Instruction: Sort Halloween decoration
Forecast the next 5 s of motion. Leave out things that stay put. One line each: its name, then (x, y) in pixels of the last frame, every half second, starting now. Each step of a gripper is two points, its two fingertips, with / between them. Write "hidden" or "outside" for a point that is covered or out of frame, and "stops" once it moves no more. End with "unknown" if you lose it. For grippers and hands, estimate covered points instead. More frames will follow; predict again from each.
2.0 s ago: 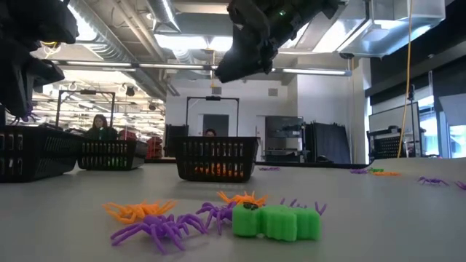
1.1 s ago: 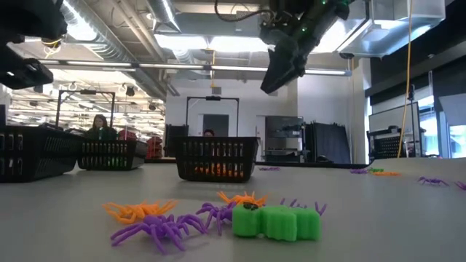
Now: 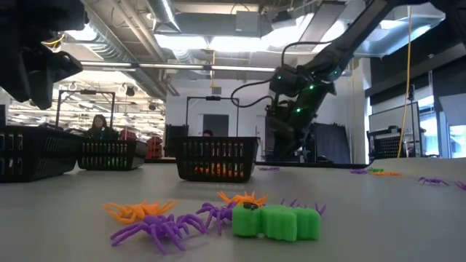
purple toy spider: (274, 169) (276, 169) (274, 152) (252, 99) (209, 27) (196, 24) (194, 31) (192, 33) (137, 63) (54, 103) (10, 113)
robot's left gripper: (44, 108)/(24, 101) (45, 107)/(25, 100) (35, 107)/(13, 98) (135, 57)/(133, 50) (162, 35)/(166, 25) (194, 32)/(195, 19) (192, 35)/(193, 28) (192, 32)/(192, 32) (177, 52)/(177, 52) (15, 107)/(15, 107) outside
robot's right gripper: (272, 161)/(279, 161) (276, 171)/(280, 171) (281, 158)/(281, 158) (246, 100)/(246, 101) (204, 18)/(205, 19) (197, 31)/(197, 31) (196, 28)/(196, 29) (196, 27)/(196, 28) (195, 18)/(198, 35) (198, 27)/(202, 47) (198, 27)/(202, 47)

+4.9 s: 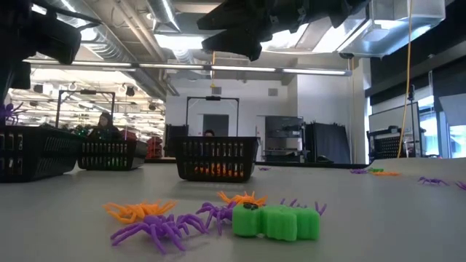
robot's left gripper: outside outside outside outside outside (17, 107)/(2, 95) (121, 84)/(123, 80) (127, 87)/(132, 83) (124, 91)/(128, 86) (121, 93)/(125, 88) (121, 93)/(124, 89)
robot's right gripper: (198, 27)/(202, 47) (200, 37)/(205, 54) (205, 53)/(212, 65) (205, 54)/(213, 66) (206, 56)/(213, 67) (238, 110)/(247, 114) (257, 150)/(269, 152) (266, 167)/(277, 167) (266, 167)/(272, 167) (268, 174)/(269, 174) (263, 160)/(264, 160)

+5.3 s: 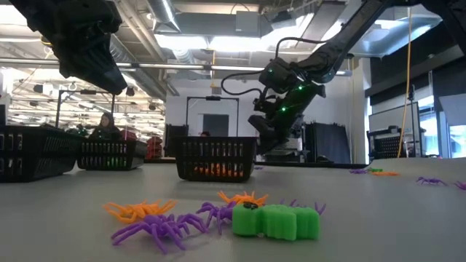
purple toy spider: (258, 168) (258, 168) (257, 167) hidden hidden (253, 161) (246, 140) (239, 119) (207, 70) (196, 53) (191, 64)
robot's left gripper: (121, 93)/(124, 89) (121, 93)/(125, 88) (122, 92)/(125, 88) (122, 93)/(125, 88) (122, 93)/(125, 88) (122, 93)/(125, 88) (121, 93)/(125, 88) (121, 93)/(125, 88) (121, 93)/(125, 88) (136, 80)/(142, 72) (170, 51)/(175, 36)
robot's right gripper: (255, 154)/(260, 154) (259, 167)/(267, 166) (258, 168)/(258, 168) (241, 133)/(241, 133) (251, 138)/(252, 138) (258, 168)/(263, 168) (258, 176)/(259, 175) (246, 131)/(246, 131) (206, 66)/(206, 66) (203, 57)/(203, 57) (196, 72)/(196, 72)

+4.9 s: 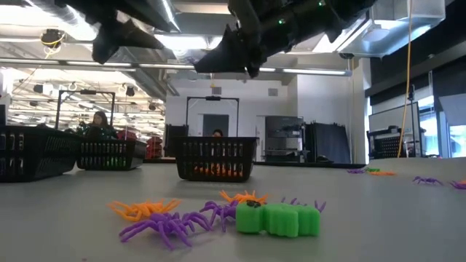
purple toy spider: (191, 64) (190, 66) (189, 64) (189, 64) (152, 75) (71, 96) (36, 106) (36, 106) (25, 98) (26, 98) (13, 140)
robot's left gripper: (166, 47)/(170, 32) (180, 68)/(187, 56) (184, 68)/(191, 56) (187, 62)/(187, 62) (157, 68)/(157, 68) (36, 99)/(36, 99) (34, 99)/(34, 99) (34, 99)/(34, 99) (24, 90)/(24, 90) (24, 87)/(24, 87) (34, 87)/(27, 77)
robot's right gripper: (196, 71)/(196, 71) (196, 74)/(196, 74) (194, 70)/(194, 70) (194, 70)/(194, 70) (212, 65)/(219, 72) (220, 61)/(228, 69) stops

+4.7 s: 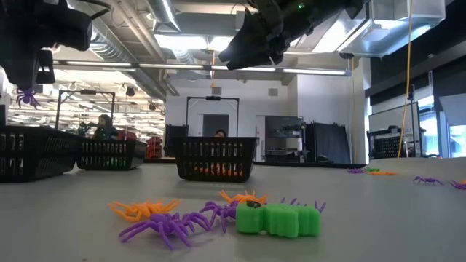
purple toy spider: (27, 98) (4, 169) stops
robot's left gripper: (24, 87)/(24, 87) (52, 93)/(46, 82) (78, 91)/(77, 82) (140, 58)/(145, 47) (114, 2)/outside (59, 59)/(47, 46) outside outside outside outside outside
robot's right gripper: (220, 61)/(228, 69) (220, 61)/(228, 70) (220, 61)/(228, 69) (219, 61)/(227, 70) (214, 75)/(222, 82) (220, 58)/(226, 68) (248, 25)/(252, 37) (247, 21)/(253, 38) (234, 26)/(244, 45) (230, 32)/(243, 52) (226, 18)/(239, 43)

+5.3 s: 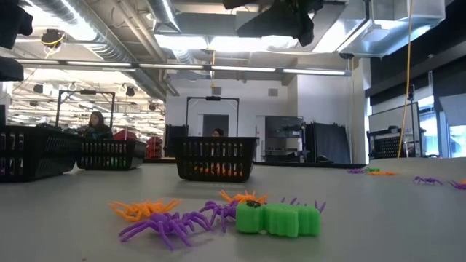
green monster toy: hidden hidden hidden (8, 60) (72, 81) (119, 111) (126, 147) (116, 162) stops
robot's left gripper: outside outside outside outside (89, 83)/(89, 83) (115, 98)/(115, 98) (112, 91)/(112, 87) (61, 16)/(51, 2) outside outside outside
robot's right gripper: (225, 9)/(238, 36) (225, 9)/(238, 36) (225, 10)/(238, 36) (225, 11)/(239, 37) (225, 12)/(239, 37) (226, 15)/(241, 38) (223, 24)/(238, 46) (221, 23)/(236, 45) (219, 18)/(234, 42) stops

